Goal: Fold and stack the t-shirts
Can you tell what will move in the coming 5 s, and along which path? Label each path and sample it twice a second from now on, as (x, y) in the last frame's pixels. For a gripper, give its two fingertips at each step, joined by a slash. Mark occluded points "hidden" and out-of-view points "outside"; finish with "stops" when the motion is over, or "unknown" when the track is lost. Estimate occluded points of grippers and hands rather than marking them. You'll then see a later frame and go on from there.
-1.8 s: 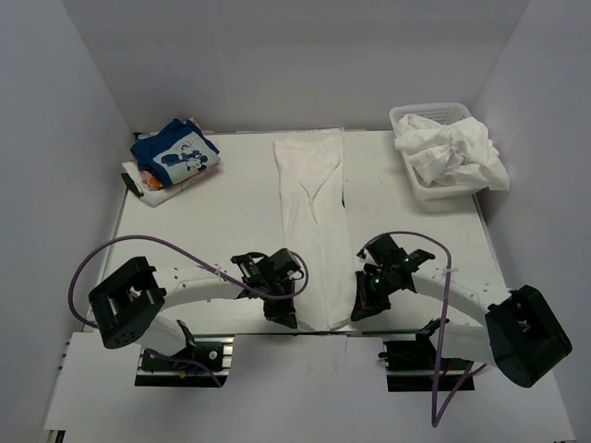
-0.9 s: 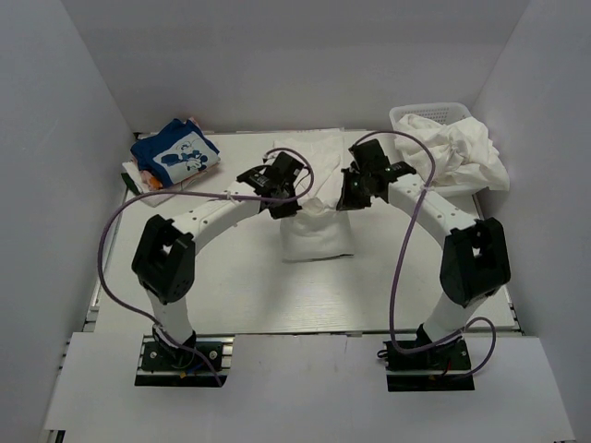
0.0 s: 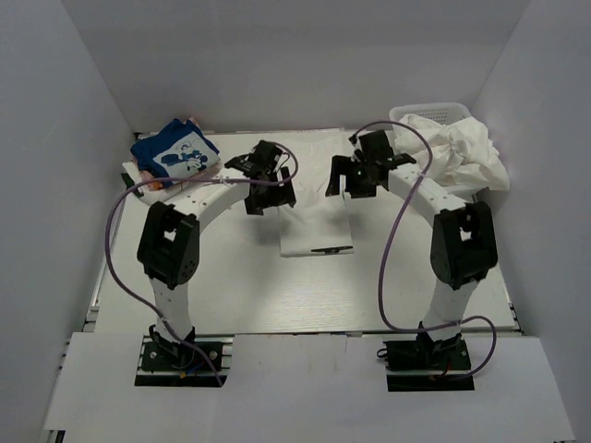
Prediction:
white t-shirt with dark print: (314, 197) (314, 197) (314, 196) (313, 194) (312, 192) (319, 203) (326, 211) (328, 202) (329, 199) stops
robot's left gripper: (264, 213)/(292, 206) (274, 265)/(296, 258) (289, 256)/(289, 256) (292, 250)/(292, 250) (292, 250)/(292, 250) (288, 260)/(288, 260) (296, 237)/(296, 237) (308, 166)/(308, 166) (311, 159)/(311, 159) (310, 161)/(331, 156) (308, 156)/(332, 154)
robot's right gripper: (327, 194)/(351, 196) (335, 250)/(359, 254) (343, 255)/(348, 256) (348, 245)/(360, 247) (350, 242)/(356, 243) (356, 246)/(356, 246) (364, 237)/(364, 237) (369, 186)/(369, 186) (366, 176)/(366, 176) (366, 174)/(377, 181) (345, 153)/(364, 165)

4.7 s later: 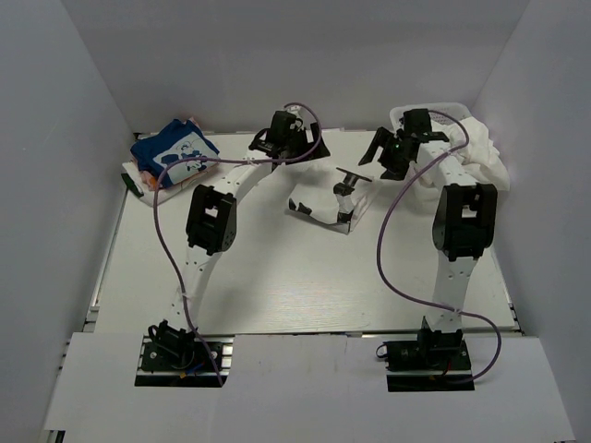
white t-shirt with dark print: (331, 197) (333, 199) (334, 205) (334, 205) (334, 205) (334, 205) (334, 205) (266, 159) (220, 137) (198, 139) (185, 147)
robot's left gripper: (307, 158)/(330, 154) (305, 191)/(329, 188) (294, 224)/(317, 221) (293, 222)/(318, 222) (296, 193)/(321, 197) (306, 202)/(321, 207) (314, 202)/(314, 202) (255, 141)/(256, 142) (202, 127)/(204, 128) (173, 114)/(174, 114) (156, 153)/(157, 153)
robot's right gripper: (360, 163)/(380, 176) (331, 174)/(348, 188) (338, 214)/(353, 231) (341, 197)/(361, 201) (351, 197)/(373, 202) (361, 197)/(385, 200) (365, 202)/(391, 205) (373, 203)/(401, 204) (372, 203)/(400, 204) (371, 195)/(398, 196) (368, 194)/(394, 196)

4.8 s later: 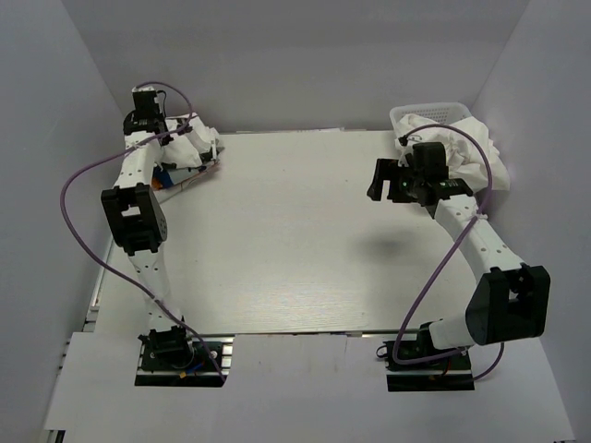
white t-shirt with dark print: (187, 144) (181, 151) (178, 153) (178, 154) (178, 157) (178, 166) (182, 184) (183, 185) (181, 185) (177, 184) (170, 175)
stack of folded shirts including a blue one: (171, 162) (171, 162) (171, 162) (171, 162) (171, 163) (173, 170) (175, 184) stops
robot's left gripper: (159, 142)/(160, 142) (151, 155)/(153, 155) (129, 166)/(153, 150) (141, 153)/(166, 139) (172, 147)/(195, 136) (180, 171)/(203, 160) (183, 180)/(208, 172) (193, 159)/(220, 155) (183, 170)/(208, 168) (188, 167)/(188, 167) (173, 152)/(175, 152)
robot's right gripper: (369, 192)/(396, 193) (368, 195)/(394, 196) (366, 195)/(393, 196) (365, 194)/(392, 194) (364, 195)/(390, 196) (365, 199)/(391, 200) (364, 204)/(390, 205) stops

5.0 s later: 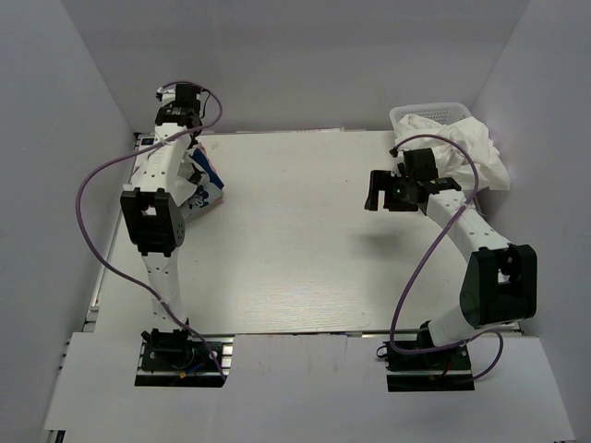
white t-shirt with dark print: (170, 174) (173, 184) stops
robot's left gripper: (173, 151)/(175, 151) (180, 170)/(181, 170) (180, 168)/(201, 165) (180, 165)/(207, 161) (182, 170)/(194, 168) (173, 169)/(180, 167) (181, 176)/(188, 175) (173, 165)/(199, 161) (172, 156)/(200, 148) (187, 175)/(213, 168) (186, 163)/(211, 156)

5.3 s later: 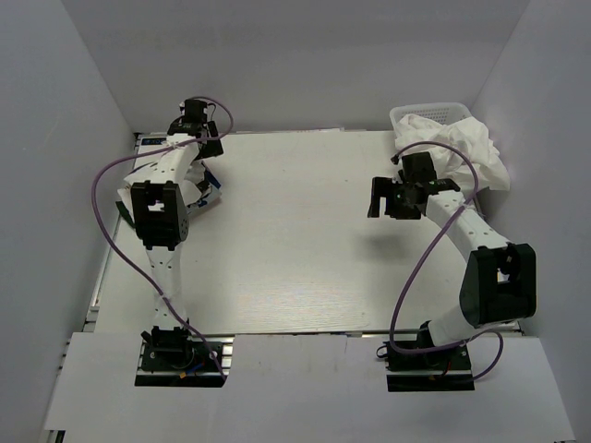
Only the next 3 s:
robot's left gripper: (191, 161)/(215, 155) (191, 175)/(215, 171) (187, 172)/(215, 165) (203, 205)/(229, 198) (204, 183)/(231, 176) (162, 177)/(190, 163) (155, 202)/(180, 187)

